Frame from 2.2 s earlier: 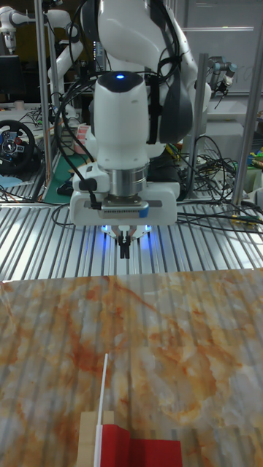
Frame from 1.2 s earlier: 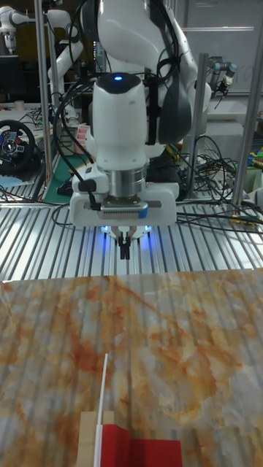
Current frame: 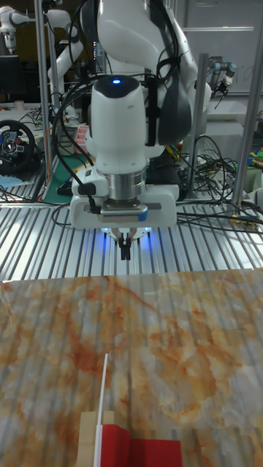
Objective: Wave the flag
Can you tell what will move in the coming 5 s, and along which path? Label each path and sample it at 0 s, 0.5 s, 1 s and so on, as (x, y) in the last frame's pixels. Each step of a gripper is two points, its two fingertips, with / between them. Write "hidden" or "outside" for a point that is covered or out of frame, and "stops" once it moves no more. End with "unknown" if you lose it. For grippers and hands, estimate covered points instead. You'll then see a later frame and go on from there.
gripper: (123, 259)/(129, 259) (123, 260)/(128, 260) (123, 260)/(128, 260) (122, 261)/(127, 261) (120, 262)/(125, 262) (119, 266)/(124, 266) (117, 271)/(122, 271) (116, 275)/(121, 275) (115, 276)/(120, 276) (114, 277)/(119, 277) (113, 278)/(118, 278)

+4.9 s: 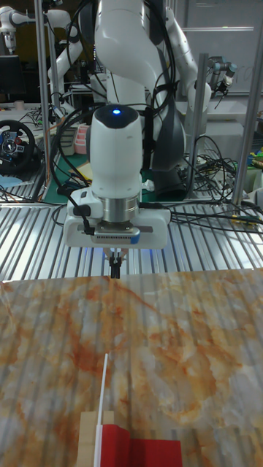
gripper: (113, 278)/(118, 278) (113, 277)/(118, 278) (113, 278)/(118, 278) (112, 281)/(118, 281) (112, 289)/(117, 289) (111, 297)/(117, 298) (109, 306)/(114, 307) (107, 315)/(112, 316) (107, 323)/(112, 323) (108, 328)/(114, 329) (108, 337)/(114, 337)

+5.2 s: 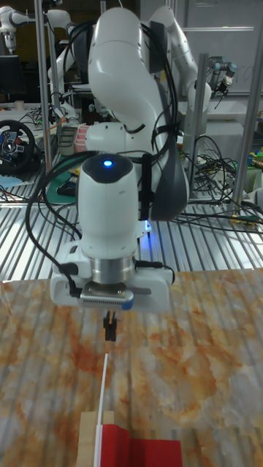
gripper: (108, 340)/(113, 341) (105, 358)/(111, 359) (102, 370)/(110, 371) (98, 372)/(113, 374) (95, 375)/(116, 377) (92, 377)/(118, 380) (89, 379)/(121, 383) (85, 381)/(124, 385) (82, 383)/(127, 388) (82, 386)/(129, 389) (84, 388)/(130, 389)

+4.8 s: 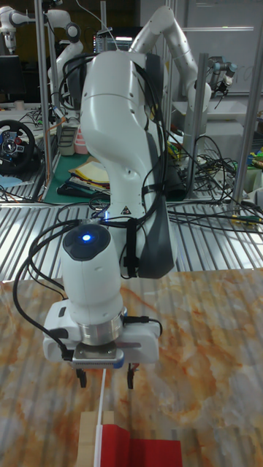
gripper: (84, 387)/(130, 388) (84, 389)/(130, 390) (83, 390)/(129, 392) (83, 391)/(129, 392) (83, 391)/(129, 392) (91, 391)/(120, 392) (101, 391)/(110, 392) stops

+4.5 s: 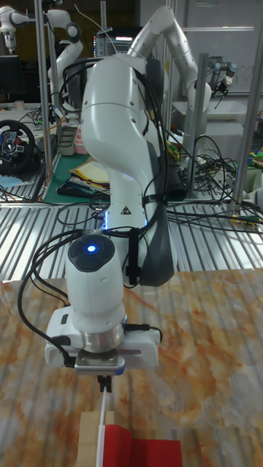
red flag with white pole: (126, 443) (126, 443) (126, 443) (126, 443) (126, 444) (122, 444) (116, 443) (110, 443) (104, 442) (94, 440) (83, 437)
gripper: (102, 391)/(109, 392) (102, 391)/(109, 392) (102, 391)/(109, 392) (102, 391)/(109, 392) (101, 391)/(108, 392) (99, 389)/(106, 389) (97, 385)/(104, 386) (94, 382)/(101, 382) (90, 378)/(98, 379) (83, 373)/(91, 374) (75, 368)/(84, 369)

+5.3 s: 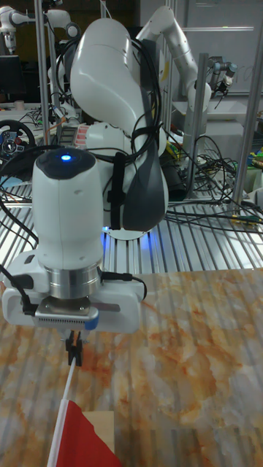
red flag with white pole: (77, 435) (71, 435) (52, 435) (26, 436) (0, 437) (17, 431) (53, 427) (82, 425) (117, 423) (139, 422) (140, 422)
gripper: (71, 365)/(79, 366) (69, 366)/(77, 367) (53, 367)/(61, 367) (26, 366)/(34, 367) (0, 366)/(7, 366) (25, 369)/(34, 369) (60, 363)/(68, 364) (87, 358)/(95, 358) (119, 346)/(127, 347) (135, 341)/(143, 342) (128, 345)/(136, 346)

